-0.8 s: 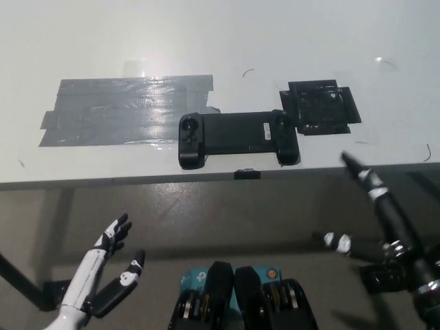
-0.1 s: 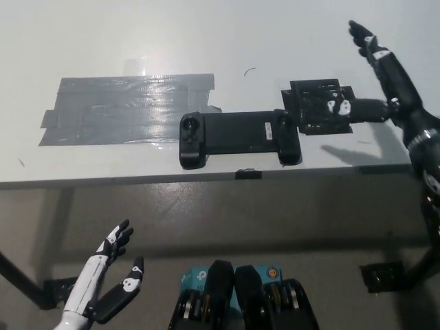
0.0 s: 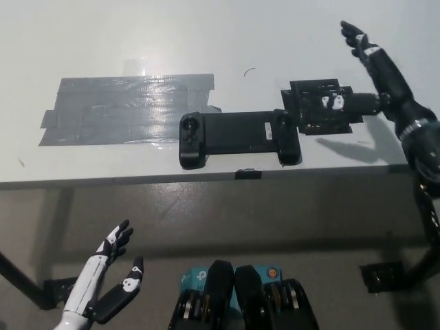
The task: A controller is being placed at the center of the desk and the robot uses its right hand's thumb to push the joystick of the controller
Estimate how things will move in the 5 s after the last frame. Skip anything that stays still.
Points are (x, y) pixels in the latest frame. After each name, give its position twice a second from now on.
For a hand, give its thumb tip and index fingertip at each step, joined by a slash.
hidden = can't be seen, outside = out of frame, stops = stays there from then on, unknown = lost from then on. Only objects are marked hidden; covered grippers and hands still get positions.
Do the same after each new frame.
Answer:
left robot hand: (140, 258)/(127, 221) (138, 252)/(127, 216) (138, 248)/(127, 212) (137, 247)/(126, 210) (135, 246)/(125, 209) (133, 244)/(125, 207) (133, 241)/(125, 205) (133, 238)/(125, 202) stops
right robot hand: (311, 102)/(342, 22) (293, 115)/(314, 48) (279, 127)/(293, 72) (279, 128)/(297, 79) (282, 123)/(302, 76) (282, 121)/(302, 72) (279, 117)/(299, 68) (278, 115)/(296, 71) (279, 114)/(294, 73) (269, 79)/(294, 27) (265, 61)/(298, 0)

